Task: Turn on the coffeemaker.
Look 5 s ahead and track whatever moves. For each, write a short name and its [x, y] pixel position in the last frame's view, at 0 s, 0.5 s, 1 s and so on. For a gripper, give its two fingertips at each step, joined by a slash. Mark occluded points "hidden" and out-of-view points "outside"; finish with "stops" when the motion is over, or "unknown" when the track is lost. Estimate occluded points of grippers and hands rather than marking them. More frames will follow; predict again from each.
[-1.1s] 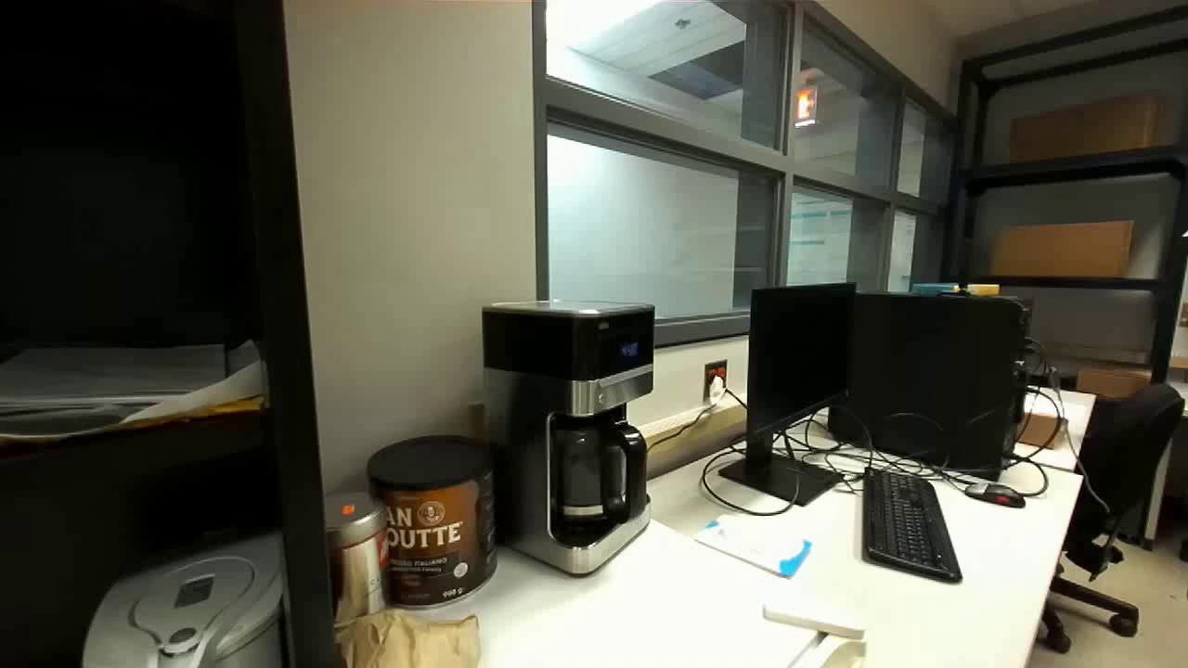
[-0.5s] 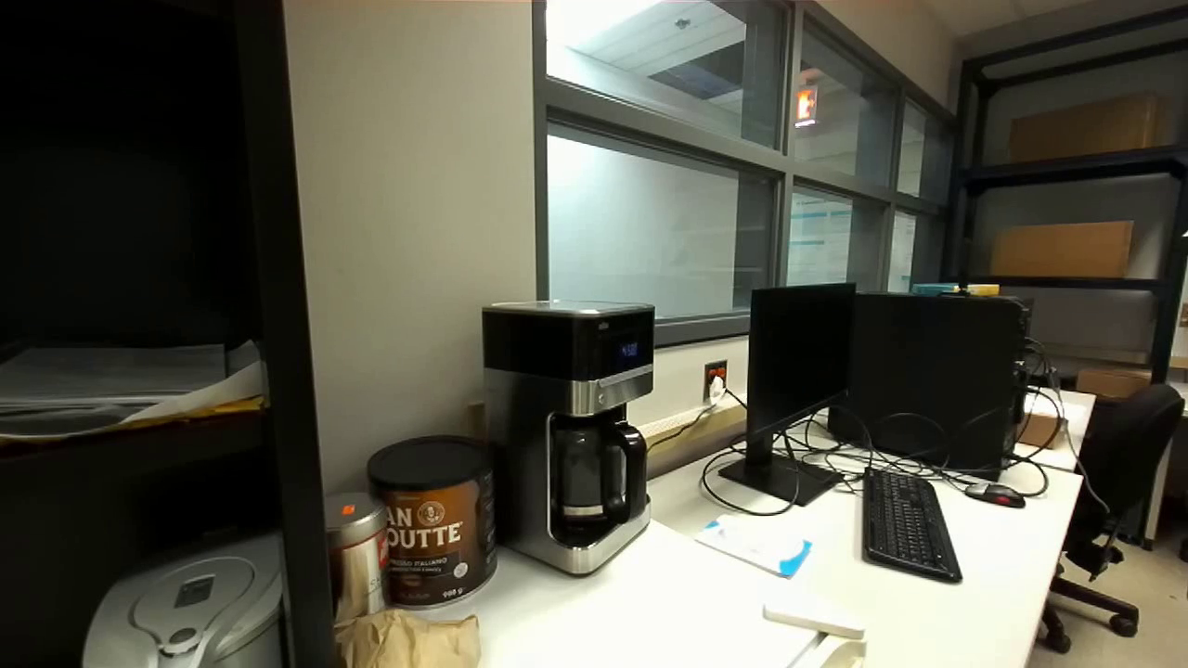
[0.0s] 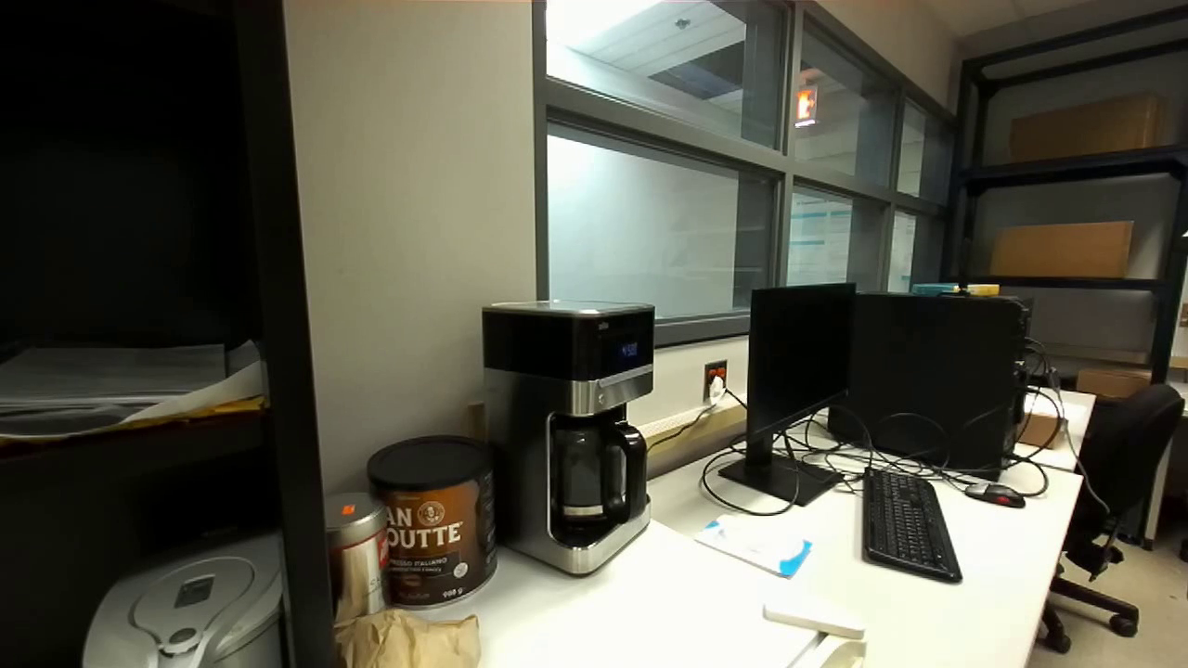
gripper: outside outside outside [965, 374]/[983, 410] [800, 379]/[800, 387] [716, 392]/[715, 393] [664, 403]/[663, 404] [634, 399]/[634, 400] [618, 401]/[618, 402] [610, 401]/[610, 402] [608, 405]/[607, 405]

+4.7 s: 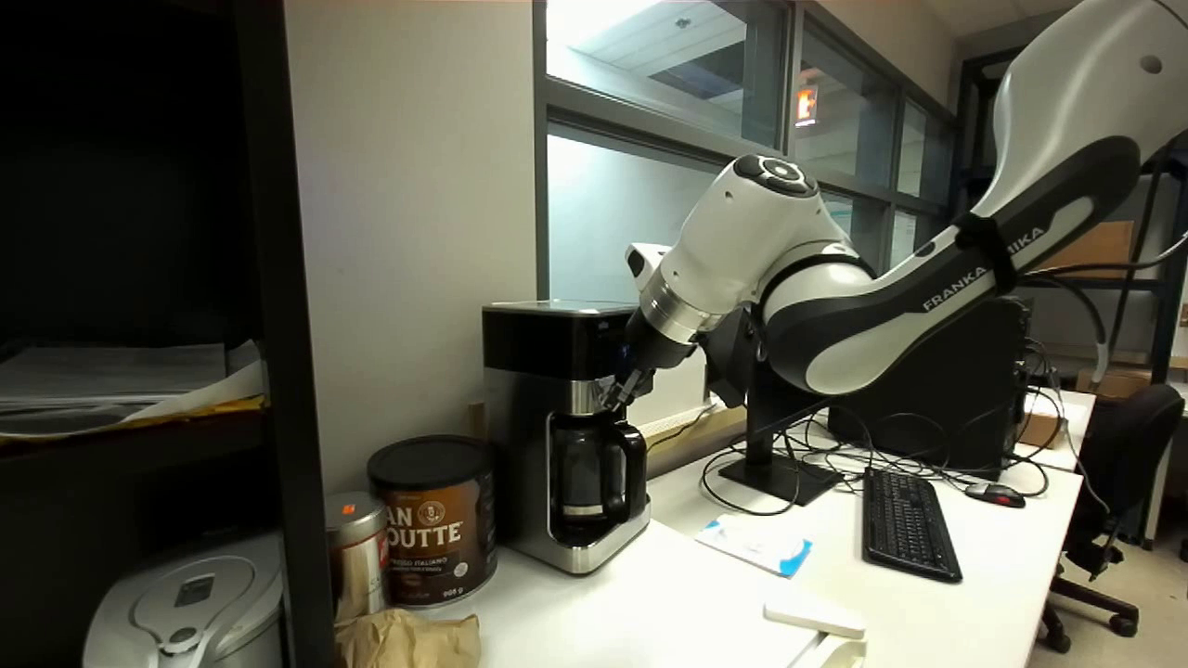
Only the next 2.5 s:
gripper: [608, 403]/[608, 404] [608, 405]/[607, 405] [607, 404]/[606, 405] [602, 405]/[602, 406] [622, 435]/[622, 435] [688, 471]/[688, 471]

